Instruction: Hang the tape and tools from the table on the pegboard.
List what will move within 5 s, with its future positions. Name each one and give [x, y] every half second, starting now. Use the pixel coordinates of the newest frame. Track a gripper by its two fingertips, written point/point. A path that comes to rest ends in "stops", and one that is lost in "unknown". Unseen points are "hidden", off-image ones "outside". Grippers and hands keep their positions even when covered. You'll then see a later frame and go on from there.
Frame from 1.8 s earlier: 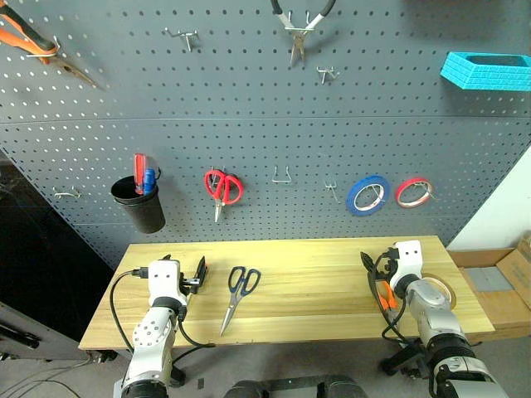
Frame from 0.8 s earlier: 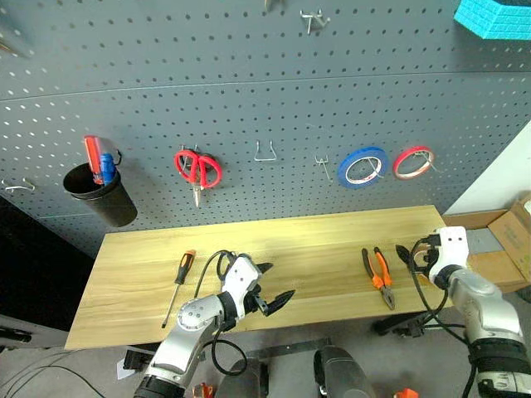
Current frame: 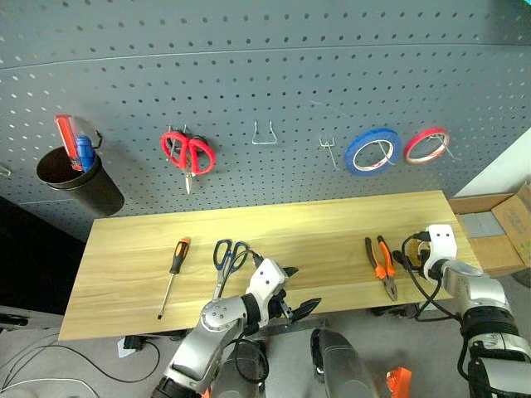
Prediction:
yellow tape roll: [436, 253] [440, 254] [434, 253] [381, 205] [349, 179] [333, 171] [323, 172] [326, 172] [327, 169] [327, 164] [330, 162]
left gripper: [299, 269]/[322, 298] [291, 265]/[315, 293] [290, 238]/[315, 265] [273, 208]/[300, 233] [261, 199]/[292, 223] [255, 201]/[288, 226] [251, 199]/[285, 223] [264, 229]/[291, 255] [273, 258]/[296, 288] [274, 269]/[297, 301] [275, 268]/[299, 300]
right gripper: [393, 253]/[427, 252] [412, 249]/[436, 247] [413, 252]/[426, 251] [354, 218]/[366, 213] [322, 199]/[333, 191] [309, 192]/[318, 184] [301, 188]/[310, 181] [327, 254]/[350, 234] [351, 270]/[380, 257] [367, 269]/[393, 264] [373, 269]/[392, 266]

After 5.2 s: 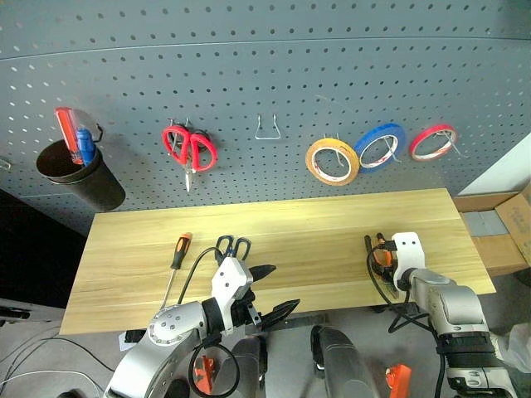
yellow tape roll: [332, 162] [335, 161] [343, 163] [337, 167] [340, 169] stops
orange and black pliers: [382, 264] [352, 275] [297, 149] [261, 76] [237, 76] [258, 81] [262, 100] [273, 119] [281, 123] stops
left gripper: [276, 267]/[300, 299] [271, 245]/[296, 275] [225, 171]/[263, 197] [214, 158]/[258, 183] [211, 166]/[255, 188] [212, 173]/[255, 195] [212, 175]/[255, 197] [212, 175]/[255, 197] [211, 186]/[251, 207] [202, 233]/[237, 246] [199, 263]/[236, 272]
right gripper: [375, 267]/[390, 265] [342, 284]/[357, 271] [290, 176]/[309, 152] [250, 104]/[280, 82] [225, 98]/[256, 75] [244, 97]/[273, 79] [251, 116]/[279, 99] [260, 136]/[288, 118] [263, 153]/[302, 133] [286, 224]/[319, 202] [287, 270]/[304, 240]

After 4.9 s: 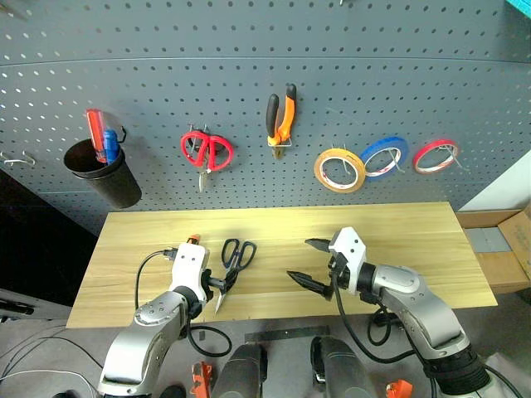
blue-handled scissors: [234, 269] [235, 268] [235, 261] [232, 243] [230, 226] [205, 196] [199, 182] [202, 175] [207, 173] [205, 170] [208, 165]
left gripper: [199, 261]/[236, 271] [201, 269]/[239, 275] [210, 270]/[241, 275] [217, 256]/[236, 259] [224, 241]/[232, 243] [200, 214]/[209, 215] [194, 199]/[204, 201] [197, 191]/[207, 193] [194, 199]/[214, 200] [182, 210]/[216, 209] [158, 239]/[195, 243]
right gripper: [287, 271]/[304, 241] [285, 267]/[303, 236] [284, 263]/[303, 231] [284, 259]/[302, 228] [284, 255]/[301, 224] [281, 225]/[301, 192] [279, 213]/[299, 178] [276, 209]/[297, 174] [274, 210]/[296, 173] [272, 212]/[294, 173] [268, 245]/[286, 208]

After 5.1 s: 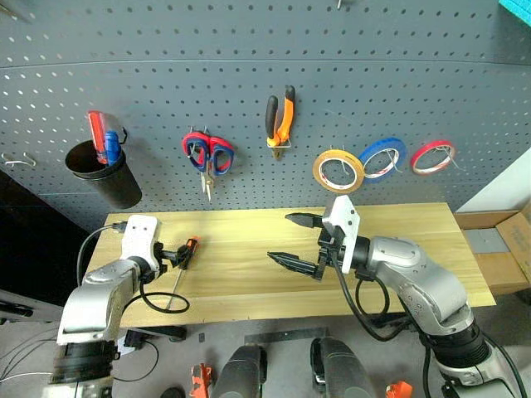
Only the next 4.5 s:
yellow tape roll: [338, 172] [339, 164] [337, 162] [339, 163] [342, 168] [343, 177] [345, 186] [343, 191] stops
orange and black pliers: [280, 124] [279, 114] [273, 111] [276, 112] [282, 118] [288, 130] [293, 141] [293, 147] stops
blue-handled scissors: [209, 163] [201, 156] [196, 155] [198, 155] [205, 159] [215, 167] [226, 176] [227, 180] stops
orange and black screwdriver: [182, 270] [178, 266] [176, 267] [177, 263] [163, 237] [126, 182] [89, 127] [88, 115] [113, 143] [138, 170]
left gripper: [153, 246]/[190, 251] [158, 257]/[189, 262] [169, 257]/[192, 260] [176, 254]/[186, 255] [160, 228]/[171, 230] [121, 174]/[133, 175] [82, 120]/[96, 121] [87, 114]/[104, 116] [126, 152]/[149, 158] [166, 190]/[194, 200]
right gripper: [267, 253]/[285, 216] [269, 268]/[284, 227] [275, 292]/[286, 248] [273, 285]/[283, 241] [269, 268]/[278, 225] [263, 247]/[273, 204] [256, 227]/[268, 184] [258, 217]/[272, 175] [267, 213]/[285, 175] [276, 210]/[297, 176]

